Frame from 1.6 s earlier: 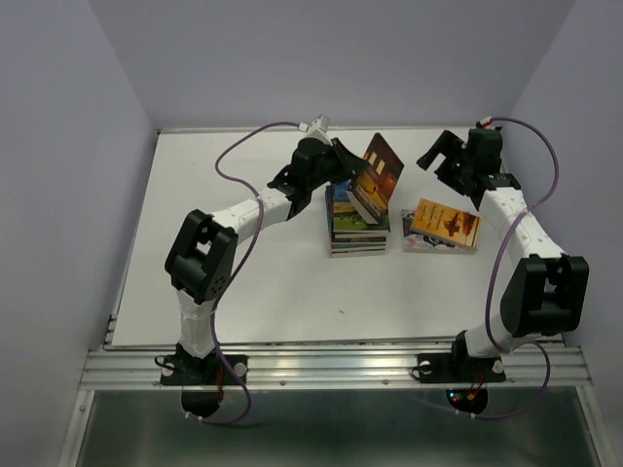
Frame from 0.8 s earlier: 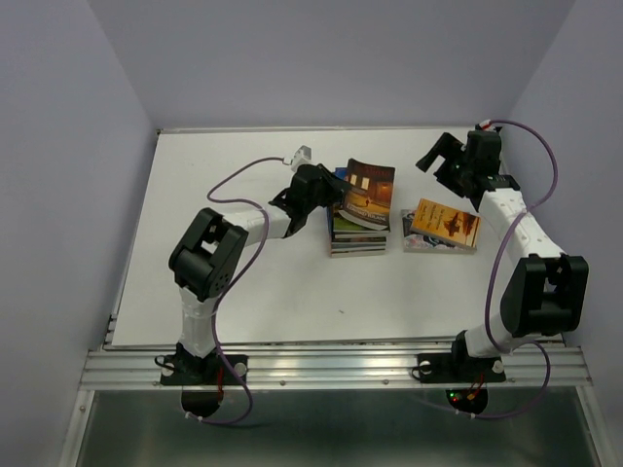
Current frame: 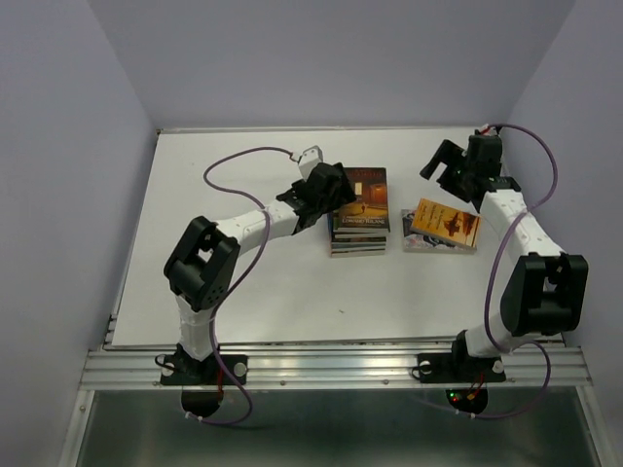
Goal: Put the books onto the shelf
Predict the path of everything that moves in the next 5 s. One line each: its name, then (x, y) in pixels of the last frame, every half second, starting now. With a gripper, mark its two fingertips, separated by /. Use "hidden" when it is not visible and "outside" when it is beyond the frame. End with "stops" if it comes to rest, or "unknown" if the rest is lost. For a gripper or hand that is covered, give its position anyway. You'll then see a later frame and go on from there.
brown Edward Tulane book: (362, 200) (362, 200) (362, 200) (361, 201) (355, 201) (355, 201) (355, 201) (353, 199) stops
orange Huckleberry Finn book: (445, 224) (439, 237) (434, 251) (428, 266) (425, 286) (427, 294) (404, 299) (345, 304) (310, 300) stops
floral Little Women book: (438, 232) (432, 243) (426, 255) (421, 268) (419, 288) (420, 298) (397, 301) (339, 304) (303, 301) stops
robot's left gripper: (323, 202)/(350, 191) (291, 186)/(321, 173) (258, 210)/(287, 194) (251, 219)/(280, 204) (252, 222)/(280, 206) (263, 231)/(290, 216) (266, 232)/(294, 219) (258, 240)/(286, 226) (259, 221)/(283, 206) (284, 188)/(298, 182) (300, 217)/(312, 213)
robot's right gripper: (424, 172)/(451, 187) (440, 187)/(468, 195) (427, 208)/(454, 216) (402, 240)/(432, 248) (370, 257)/(400, 262) (452, 248)/(478, 272) (425, 274)/(446, 299) (346, 288)/(371, 304) (348, 246)/(377, 257) (396, 231)/(425, 245) (393, 227)/(422, 239)

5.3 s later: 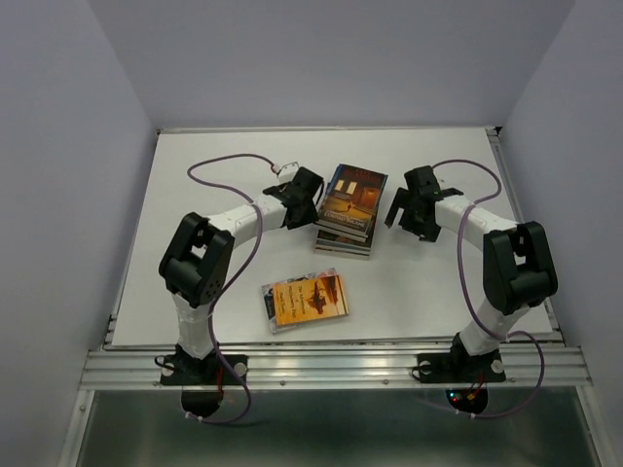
orange Huckleberry Finn book: (310, 300) (310, 300) (305, 298) (284, 289) (264, 278) (253, 260) (242, 243) (251, 242) (261, 239) stops
floral Little Women book: (303, 301) (303, 301) (299, 299) (279, 292) (262, 284) (252, 267) (241, 251) (249, 249) (261, 249) stops
robot's left gripper: (299, 223)/(311, 219) (308, 231)/(320, 227) (268, 239)/(293, 228) (221, 247)/(247, 227) (209, 257)/(233, 235) (211, 263)/(234, 241) (198, 258)/(214, 235) (219, 259)/(222, 251) (235, 267)/(244, 256) (235, 242)/(245, 229) (239, 245)/(250, 233)
robot's right gripper: (393, 226)/(422, 237) (394, 221)/(423, 233) (388, 258)/(420, 263) (336, 336)/(357, 310) (284, 275)/(307, 252) (271, 225)/(293, 205) (281, 244)/(308, 233) (275, 249)/(301, 237) (284, 232)/(311, 223) (284, 224)/(312, 215) (285, 230)/(312, 220)

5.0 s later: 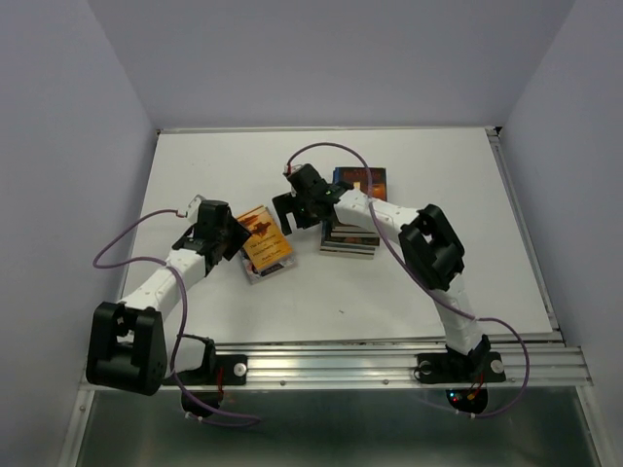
orange Huckleberry Finn book: (263, 238) (263, 238) (267, 236) (271, 232) (272, 231) (264, 235) (259, 238) (258, 236) (262, 224) stops
floral Little Women book: (264, 249) (264, 249) (266, 248) (254, 251) (246, 253) (246, 253) (246, 252) (248, 250) stops
robot's left gripper: (239, 245)/(250, 233) (239, 252)/(250, 241) (248, 246)/(260, 236) (266, 224)/(277, 216) (273, 225)/(283, 217) (263, 221)/(278, 211) (232, 240)/(253, 222) (239, 249)/(257, 231) (252, 235)/(269, 223) (256, 238)/(270, 225) (261, 244)/(264, 240)
robot's right gripper: (285, 230)/(312, 220) (284, 235)/(311, 225) (285, 237)/(309, 225) (288, 238)/(312, 225) (281, 243)/(304, 230) (280, 242)/(304, 230) (279, 242)/(303, 231) stops

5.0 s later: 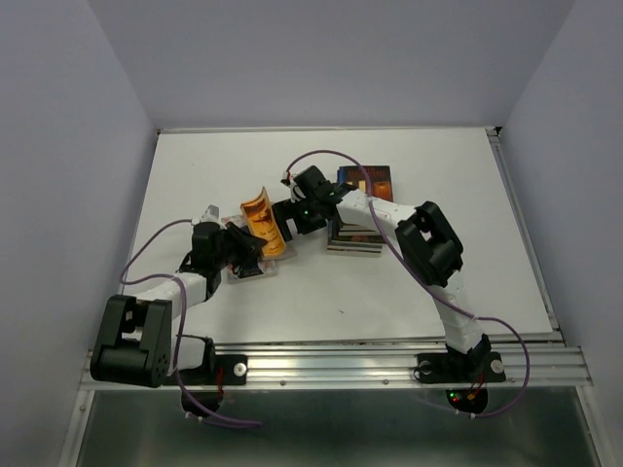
orange Huckleberry Finn book: (265, 225) (255, 203) (258, 180) (312, 163) (357, 172) (364, 176) (367, 187) (366, 195) stops
robot's left gripper: (261, 244)/(264, 240) (248, 222)/(252, 218) (245, 198)/(250, 195) (307, 178)/(312, 177) (342, 185)/(346, 184) (350, 186)/(354, 185) (353, 197)/(356, 195) (345, 200)/(357, 195) (323, 200)/(348, 192) (225, 213)/(249, 194) (217, 268)/(235, 246)
robot's right gripper: (277, 243)/(300, 234) (291, 227)/(317, 221) (312, 151)/(339, 150) (417, 177)/(445, 188) (398, 200)/(426, 207) (389, 213)/(417, 218) (386, 211)/(413, 218) (388, 205)/(416, 212) (403, 199)/(433, 207) (327, 185)/(358, 178) (264, 249)/(288, 240)

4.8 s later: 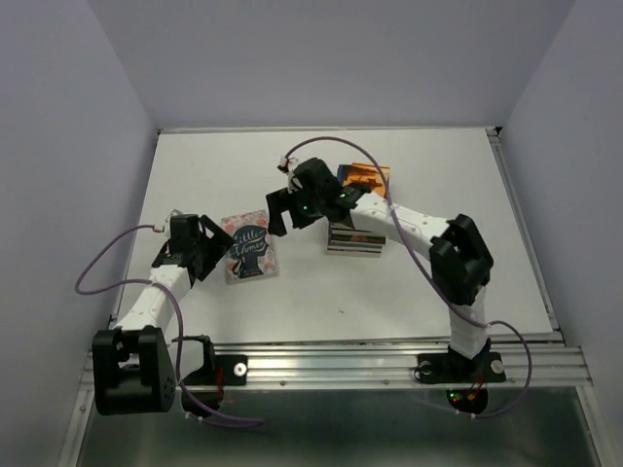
floral Little Women book: (249, 247) (250, 246) (251, 246) (249, 248) (248, 250) (252, 248) (262, 244) (272, 239) (274, 233) (266, 233) (260, 233)
robot's left gripper: (213, 264)/(232, 241) (223, 262)/(240, 241) (233, 250)/(248, 237) (257, 245)/(270, 235) (215, 248)/(233, 226) (224, 264)/(241, 243) (251, 257)/(262, 244) (273, 262)/(282, 249) (270, 254)/(281, 239) (236, 211)/(250, 195) (231, 227)/(249, 211)
robot's right gripper: (271, 227)/(296, 216) (262, 244)/(277, 239) (270, 243)/(276, 242) (266, 251)/(271, 250) (270, 248)/(273, 248) (270, 248)/(275, 247) (278, 235)/(283, 235) (279, 226)/(284, 226) (280, 219)/(284, 218) (273, 258)/(285, 253) (277, 239)/(297, 238)

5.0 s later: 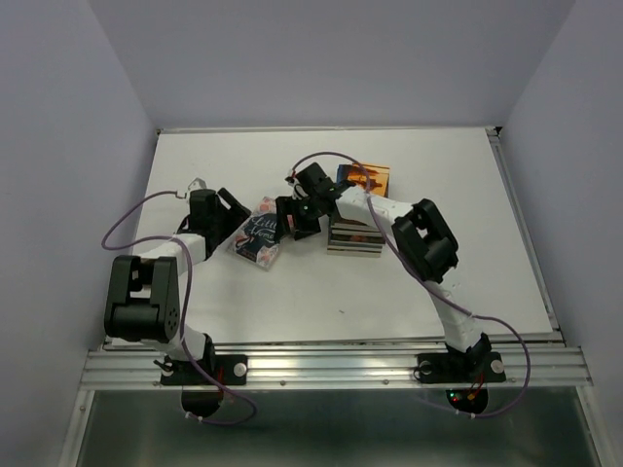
floral Little Women book: (260, 233) (271, 234) (284, 233) (288, 235) (289, 238) (286, 240) (284, 240) (266, 194) (324, 152) (378, 167) (375, 181)
robot's left gripper: (231, 227)/(249, 211) (250, 240)/(272, 225) (262, 241)/(281, 227) (295, 240)/(298, 226) (292, 244)/(297, 232) (275, 243)/(293, 227) (271, 237)/(275, 234) (258, 200)/(265, 196) (312, 143)/(319, 142) (380, 156)/(386, 155) (366, 179)/(372, 177)
robot's right gripper: (277, 239)/(297, 237) (276, 233)/(299, 231) (292, 228)/(303, 228) (292, 229)/(300, 229) (292, 232)/(300, 232) (290, 232)/(298, 232) (289, 234)/(297, 234) (286, 212)/(308, 208) (406, 130)/(438, 142) (433, 143)/(462, 159) (431, 145)/(459, 161)

